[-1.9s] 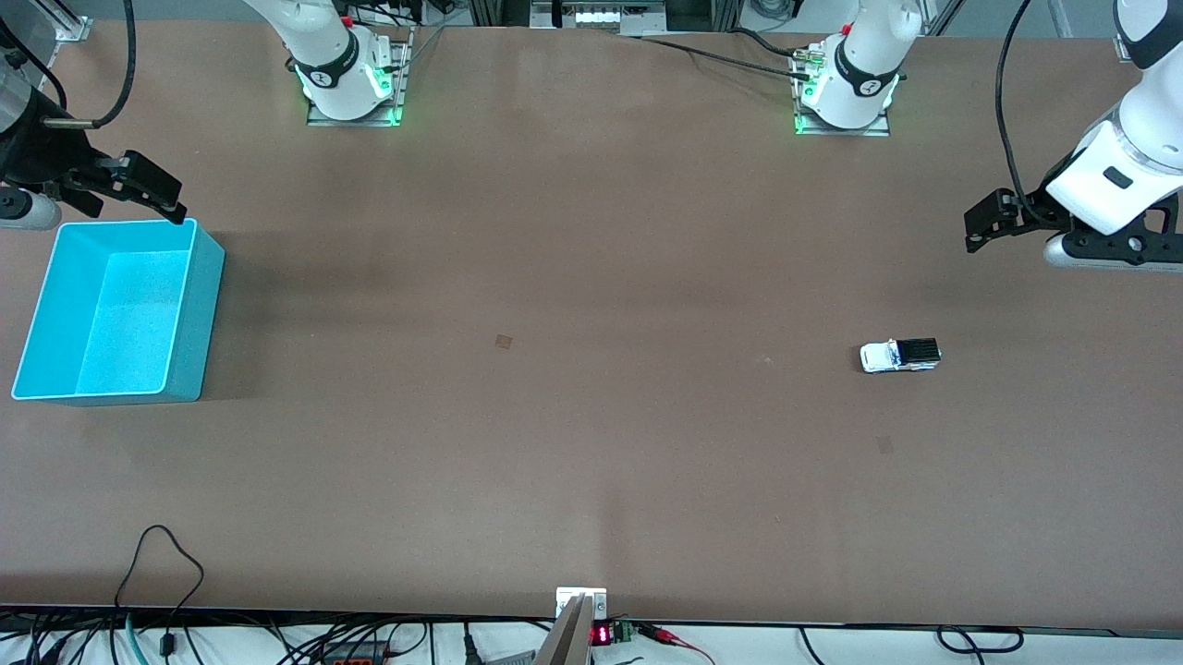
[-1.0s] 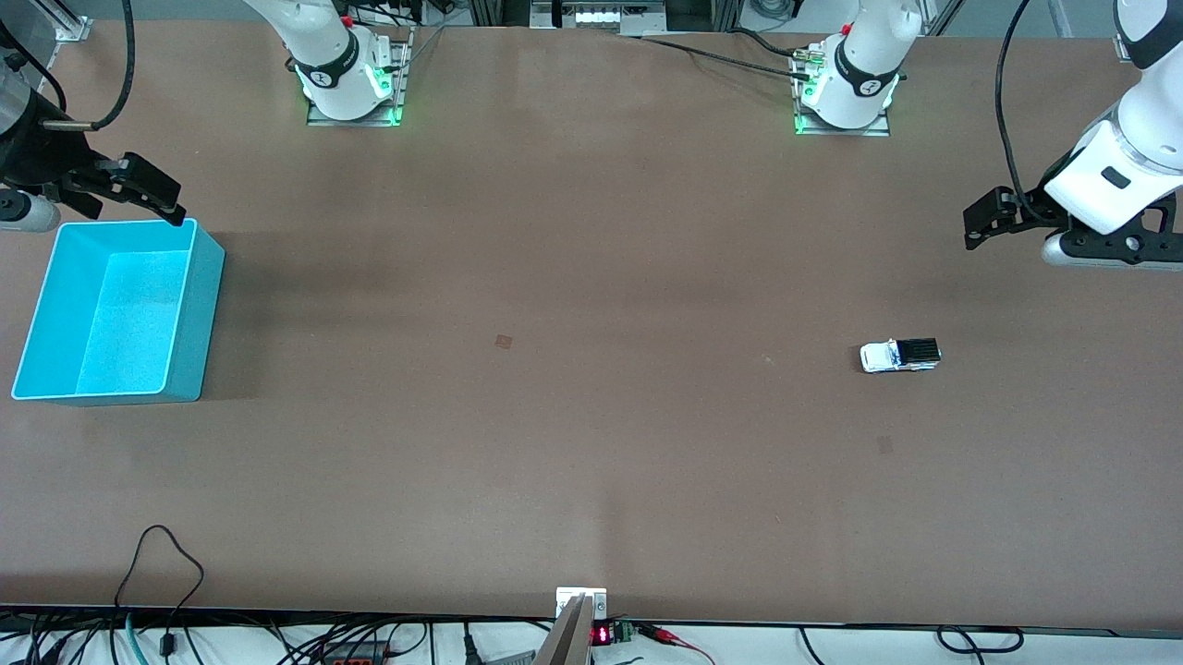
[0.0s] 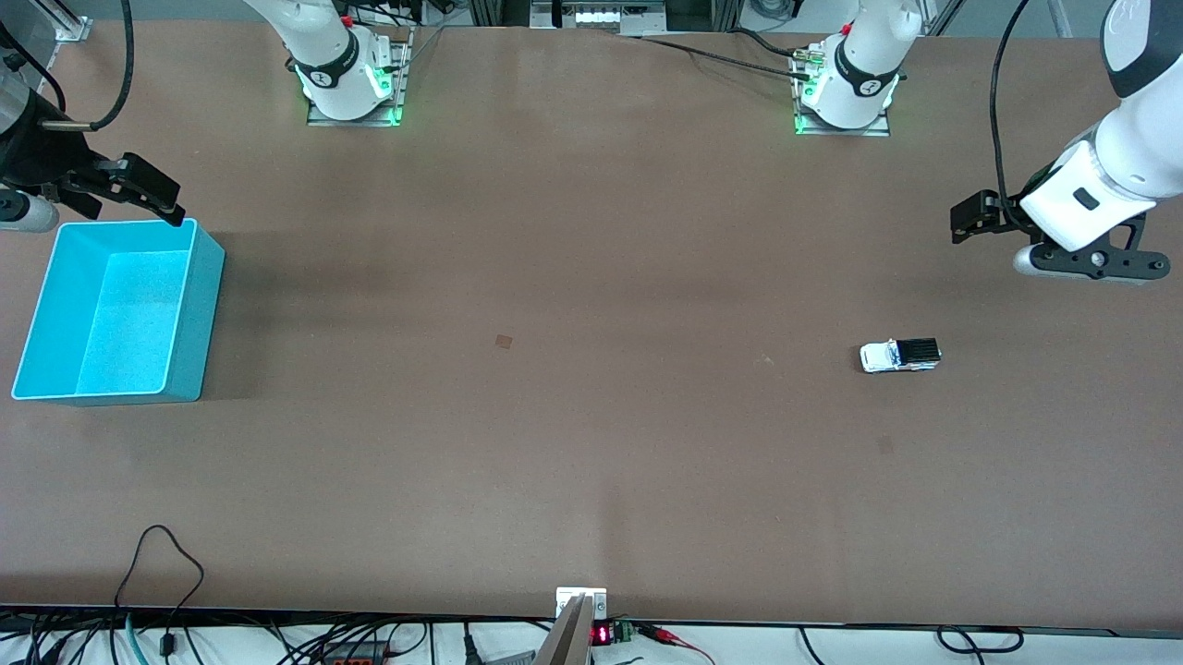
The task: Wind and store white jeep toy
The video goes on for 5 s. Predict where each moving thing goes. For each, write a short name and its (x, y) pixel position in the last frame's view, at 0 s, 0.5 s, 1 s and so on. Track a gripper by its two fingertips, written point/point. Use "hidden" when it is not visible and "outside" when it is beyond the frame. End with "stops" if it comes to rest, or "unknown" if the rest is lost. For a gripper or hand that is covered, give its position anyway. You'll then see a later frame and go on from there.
white jeep toy: (900, 355) (900, 355) (900, 355) (900, 355) (900, 355) (900, 355) (899, 355) (903, 355) (930, 353) (978, 350) (998, 348)
robot's left gripper: (957, 235)/(1028, 242) (933, 224)/(996, 254) (929, 241)/(968, 291) (927, 296)/(945, 348) (912, 318)/(925, 365) (901, 328)/(913, 372) (902, 342)/(907, 367) (903, 342)/(906, 367) (935, 341)/(939, 365) (985, 336)/(989, 360) (1005, 336)/(1008, 360)

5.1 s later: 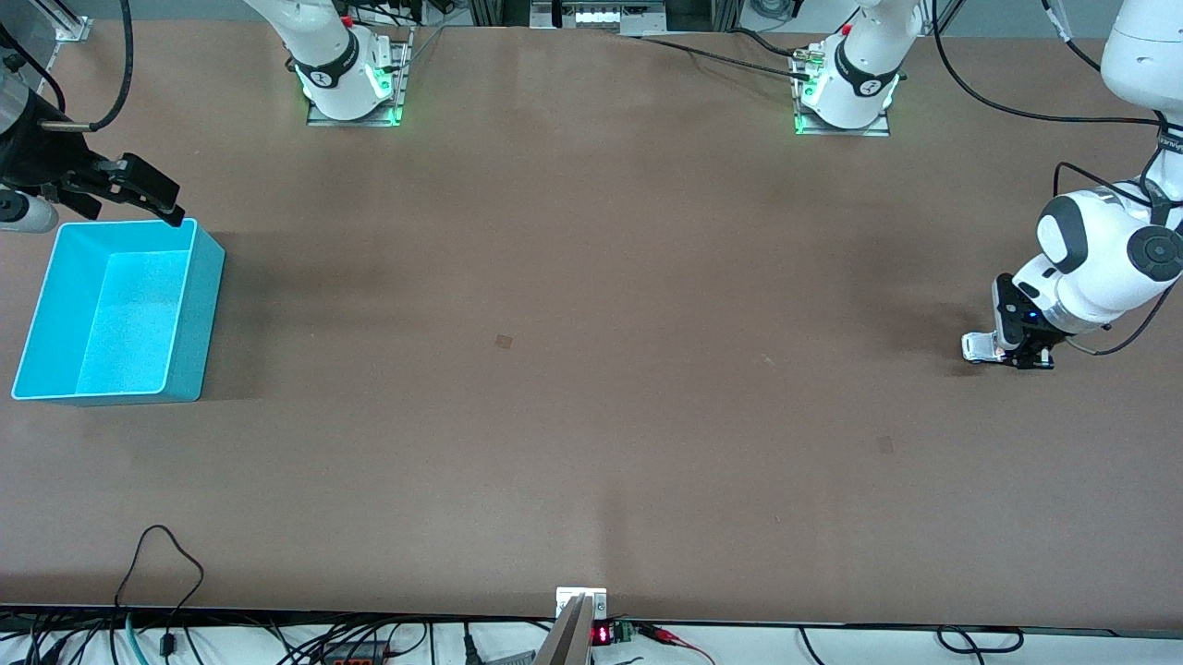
white jeep toy: (1000, 347) (1004, 347) (997, 347) (971, 346) (904, 341) (805, 335) (691, 328) (575, 321) (470, 315) (393, 310) (363, 308)
robot's left gripper: (1005, 336)/(1009, 360) (1008, 336)/(1013, 360) (1010, 324)/(1017, 364) (1048, 306)/(1058, 355) (1048, 298)/(1072, 350) (989, 299)/(1031, 342) (926, 290)/(988, 312) (982, 279)/(1058, 282) (980, 247)/(1057, 250) (973, 249)/(1047, 252) (970, 249)/(1046, 252)
robot's right gripper: (100, 213)/(176, 219) (100, 213)/(176, 219) (100, 213)/(176, 219) (100, 213)/(176, 219) (100, 213)/(176, 219) (101, 213)/(176, 219) (101, 213)/(177, 219) (101, 213)/(177, 219) (101, 213)/(177, 219) (104, 210)/(179, 216) (114, 197)/(190, 198)

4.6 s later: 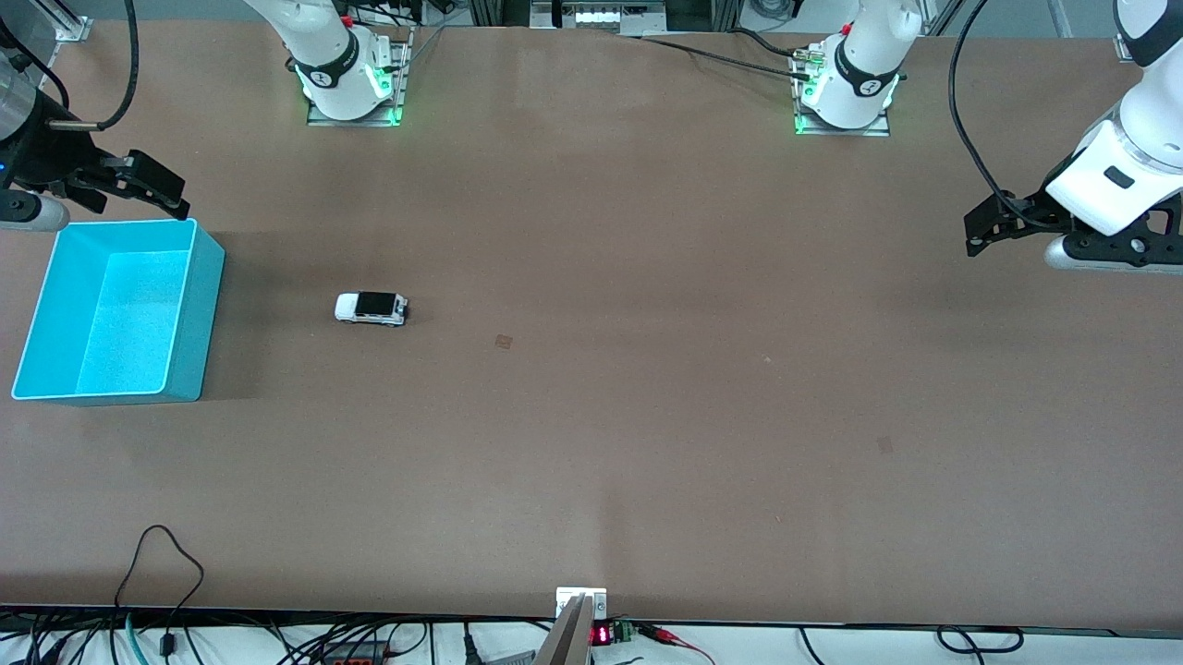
white jeep toy: (372, 308) (360, 307) (353, 307) (353, 307) (353, 307) (353, 307) (349, 312) (316, 321) (228, 314) (145, 296) (130, 290)
robot's right gripper: (106, 206)/(182, 212) (122, 201)/(197, 199) (196, 250)/(253, 218) (259, 294)/(296, 248) (321, 309)/(346, 265) (331, 332)/(354, 290) (339, 329)/(353, 301) (311, 326)/(325, 304) (210, 314)/(235, 298) (121, 295)/(150, 289) (108, 288)/(135, 287)

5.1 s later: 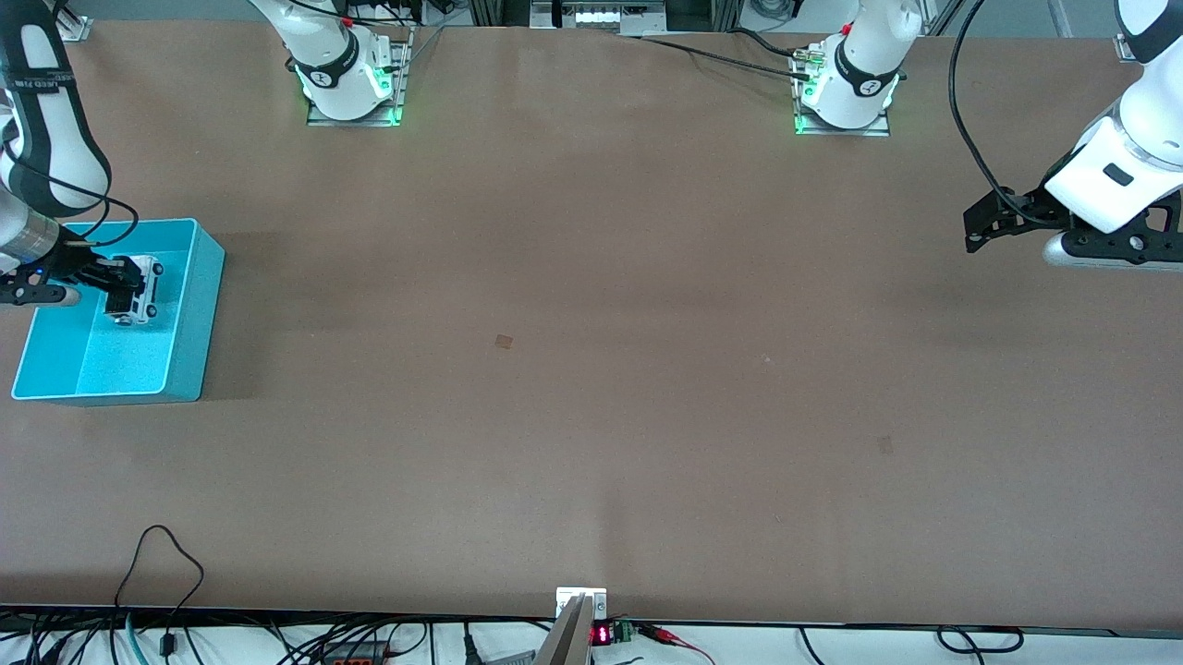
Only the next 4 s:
robot's right gripper: (116, 289)/(142, 289) (133, 292)/(157, 293) (104, 299)/(153, 299) (89, 303)/(147, 294) (126, 309)/(187, 295) (123, 278)/(191, 264) (97, 248)/(169, 237) (78, 242)/(153, 230) unknown

